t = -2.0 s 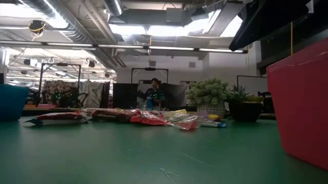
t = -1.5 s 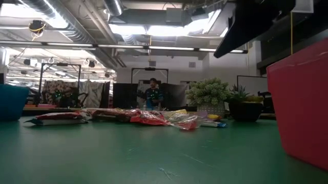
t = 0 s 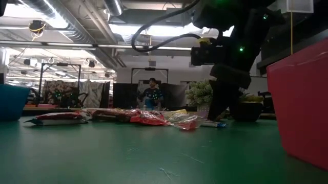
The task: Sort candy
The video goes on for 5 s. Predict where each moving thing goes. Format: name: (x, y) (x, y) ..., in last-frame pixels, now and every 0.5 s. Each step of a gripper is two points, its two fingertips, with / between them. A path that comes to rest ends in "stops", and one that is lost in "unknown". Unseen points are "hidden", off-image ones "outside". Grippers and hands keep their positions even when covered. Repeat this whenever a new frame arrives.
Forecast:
blue and white candy bar: (213, 124) (213, 124) (212, 124) (212, 123) (212, 122) (213, 122) (221, 117) hidden hidden hidden hidden
robot's left gripper: outside outside outside outside outside outside outside outside (3, 11)/outside (3, 11)/outside (74, 11)/outside
robot's right gripper: (207, 110)/(209, 107) (208, 125)/(210, 121) (209, 125)/(210, 123) (205, 115)/(206, 114) (208, 114)/(208, 113) (212, 112)/(212, 112) (225, 104)/(225, 104) (281, 27)/(280, 29) outside outside outside

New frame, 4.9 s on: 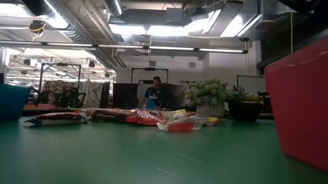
red candy in clear wrapper: (182, 124) (182, 124) (181, 124) (180, 124) (178, 124) (178, 114) (175, 77) hidden hidden hidden hidden
robot's left gripper: (40, 14)/outside (163, 29)/(170, 20) (181, 83)/(191, 83) (181, 118)/(192, 123) (183, 126)/(189, 128) (189, 123)/(192, 123) (177, 61)/(178, 57) outside outside outside outside
robot's right gripper: outside outside outside outside outside outside outside outside outside outside/(232, 5) (202, 62)/(201, 62)

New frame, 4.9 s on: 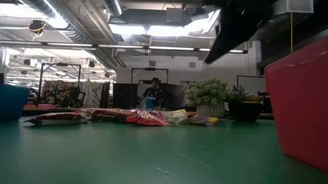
robot's left gripper: outside outside outside outside outside outside outside outside outside (117, 32)/(125, 25) (138, 62)/(147, 63)
robot's right gripper: (204, 52)/(204, 54) (200, 101)/(200, 97) (197, 118)/(196, 112) (197, 121)/(197, 119) (198, 116)/(198, 116) (203, 93)/(203, 93) (277, 16)/(277, 16) outside stops

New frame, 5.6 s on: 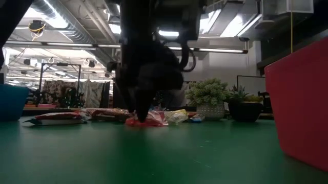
red Skittles packet: (147, 119) (152, 119) (153, 117) (165, 91) (134, 39) hidden hidden hidden hidden hidden hidden
robot's left gripper: (132, 112)/(140, 119) (135, 121)/(143, 127) (140, 123)/(141, 123) (150, 91)/(150, 91) outside outside outside outside outside outside outside
robot's right gripper: outside outside outside outside outside outside outside outside/(327, 35) outside/(305, 40) (309, 9)/(281, 20) (216, 32)/(210, 38)

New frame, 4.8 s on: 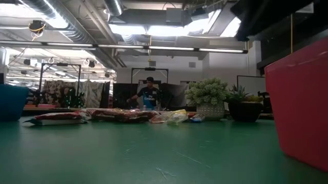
pale green candy in clear wrapper: (174, 117) (174, 117) (174, 118) (165, 117) (161, 116) (145, 99) hidden hidden hidden hidden hidden
robot's right gripper: (245, 21)/(234, 28) (191, 62)/(189, 64) (176, 104)/(178, 102) (166, 120)/(169, 119) (164, 119)/(164, 119) (152, 105)/(152, 105) outside outside outside outside outside

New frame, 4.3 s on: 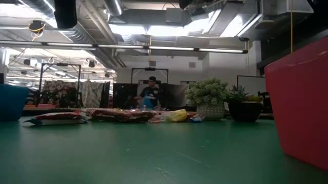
dark brown candy packet: (135, 116) (135, 116) (135, 116) (135, 116) (135, 116) (135, 116) (135, 116) (134, 116) (137, 112) (118, 88) (83, 54)
robot's left gripper: outside outside outside outside (111, 16)/(113, 13) (135, 60)/(141, 61) (138, 98)/(144, 101) (132, 116)/(136, 120) (134, 117)/(136, 119) (122, 84)/(122, 83) (77, 56)/(73, 55)
robot's right gripper: outside outside outside outside outside outside (314, 23)/(303, 25) (313, 17)/(302, 21) outside/(301, 8) outside/(303, 3) outside/(306, 3)

